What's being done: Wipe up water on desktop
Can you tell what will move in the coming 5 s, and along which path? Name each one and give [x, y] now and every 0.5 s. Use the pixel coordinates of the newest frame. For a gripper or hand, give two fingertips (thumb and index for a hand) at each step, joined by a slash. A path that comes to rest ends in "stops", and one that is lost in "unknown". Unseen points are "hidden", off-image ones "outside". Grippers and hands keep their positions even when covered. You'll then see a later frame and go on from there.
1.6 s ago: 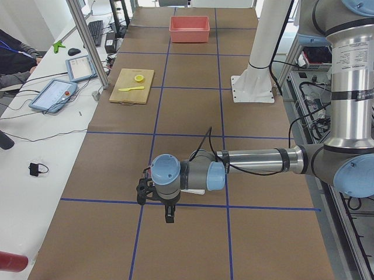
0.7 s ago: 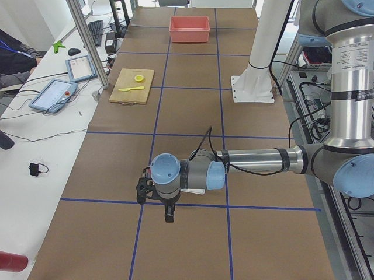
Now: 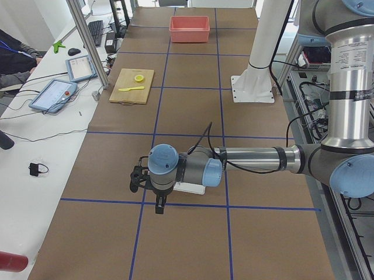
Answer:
left gripper: [159, 213]/[160, 211] [155, 204]/[156, 201] [151, 194]/[152, 191] [156, 185]/[157, 180] [161, 178]/[162, 173] [160, 177]/[161, 172] [160, 176]/[160, 172] [160, 176]/[160, 172] [160, 175]/[160, 172] [157, 170]/[158, 167] [155, 164]/[155, 162]
human hand on the left: [35, 67]/[39, 68] [35, 67]/[39, 68] [35, 67]/[39, 68] [35, 67]/[39, 68] [35, 67]/[39, 68] [35, 67]/[39, 68] [35, 67]/[39, 68] [32, 63]/[36, 64] [26, 55]/[30, 56] [19, 51]/[24, 53] [12, 48]/[17, 51]
human hand on the right: [39, 62]/[41, 63] [39, 62]/[41, 63] [39, 62]/[41, 63] [39, 62]/[41, 63] [39, 62]/[41, 63] [39, 62]/[41, 63] [39, 62]/[41, 63] [34, 59]/[39, 60] [26, 53]/[33, 55] [21, 58]/[29, 61] [17, 67]/[25, 69]

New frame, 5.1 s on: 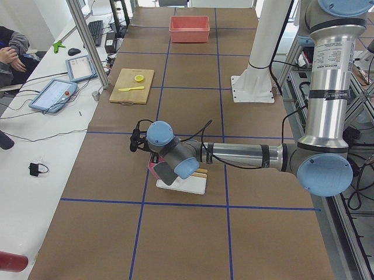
pink and grey cloth: [163, 170] [155, 146] [146, 122] [149, 101] [156, 87] [163, 77] [169, 67] [165, 62] [166, 60] stops
left gripper: [154, 163]/[155, 160] [149, 136]/[149, 134] [143, 110]/[143, 107] [149, 89]/[149, 87] [156, 75]/[156, 72] [161, 63]/[161, 61] [166, 51]/[166, 49] [164, 46]/[164, 44] [165, 44]/[165, 42] [166, 44]/[166, 42] [168, 42]/[168, 40]
right gripper: outside outside outside outside outside outside [179, 22]/[181, 24] [183, 37]/[186, 39] [186, 45]/[189, 46] [184, 45]/[187, 47] [183, 46]/[186, 47]
human hand on the left: [11, 48]/[15, 51] [13, 49]/[18, 52] [16, 50]/[21, 53] stops

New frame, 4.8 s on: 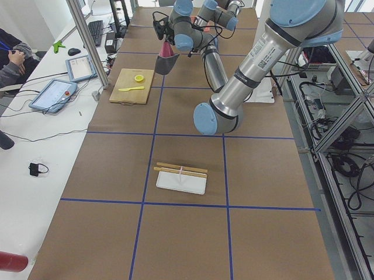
pink and grey cloth: [165, 60] [170, 58] [174, 56] [174, 56] [174, 55] [176, 59] [179, 64] stops
left gripper: [167, 43]/[167, 41] [170, 41]/[170, 39] [174, 38]/[174, 36] [175, 37]/[175, 35] [175, 37]/[175, 35] [176, 41]/[175, 39] [176, 47]/[175, 44] [171, 56]/[170, 54] [160, 70]/[159, 67] [148, 99]/[146, 95] [135, 131]/[132, 127]

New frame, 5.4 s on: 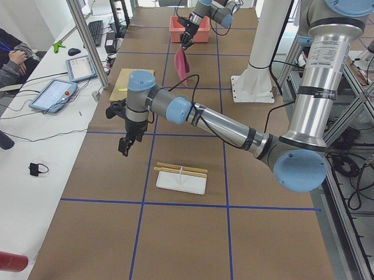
pink and grey cloth: [182, 65] [182, 64] [182, 64] [185, 60] [192, 51] [196, 55] [196, 72] [197, 84] [199, 77] [200, 70] [202, 64]
left gripper: [125, 156]/[121, 152] [134, 190]/[131, 185] [142, 223]/[140, 218] [147, 241]/[145, 237] [147, 241]/[145, 236] [146, 241]/[144, 236] [145, 240]/[143, 235] [144, 239]/[143, 234] stops
right gripper: [182, 48]/[185, 48] [183, 46]/[185, 47] [183, 45]/[185, 46] [187, 42]/[189, 42] [196, 35]/[198, 36] [200, 42]/[203, 43] [199, 63]/[201, 64] [198, 78]/[200, 79] [200, 68]/[203, 69] [203, 58]/[205, 58] [205, 49]/[208, 49]

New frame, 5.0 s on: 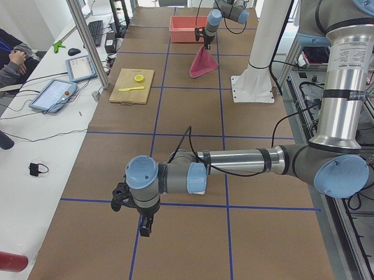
pink and grey cloth: [202, 64] [203, 63] [203, 62] [203, 60] [199, 59] [195, 59] [190, 58] [182, 45] [181, 28] [184, 21] [187, 23]
left gripper: [145, 236]/[143, 232] [145, 236]/[143, 232] [145, 236]/[143, 232] [144, 236]/[143, 232] [150, 231]/[149, 227] [157, 224]/[156, 221] [163, 218]/[163, 214] [166, 212]/[166, 209] stops
right gripper: [205, 48]/[207, 49] [206, 51]/[208, 52] [207, 54]/[209, 54] [207, 56]/[210, 57] [204, 53]/[206, 53] [200, 48]/[202, 49] [196, 44]/[198, 44] [189, 29]/[191, 29] [187, 12]/[189, 12] [188, 3]/[190, 3] outside

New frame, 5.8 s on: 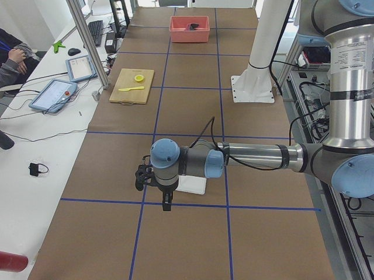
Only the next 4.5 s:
human hand on the left: [19, 50]/[24, 52] [19, 50]/[24, 52] [20, 51]/[25, 53] [20, 51]/[25, 54] [21, 51]/[26, 54] [23, 51]/[28, 54] [25, 51]/[30, 55] [26, 52]/[31, 56] stops
human hand on the right: [19, 70]/[25, 73] [19, 70]/[25, 74] [20, 71]/[25, 74] [20, 71]/[25, 74] [17, 66]/[21, 69] [8, 48]/[12, 52] [2, 31]/[4, 35] [3, 18]/[0, 22] stops

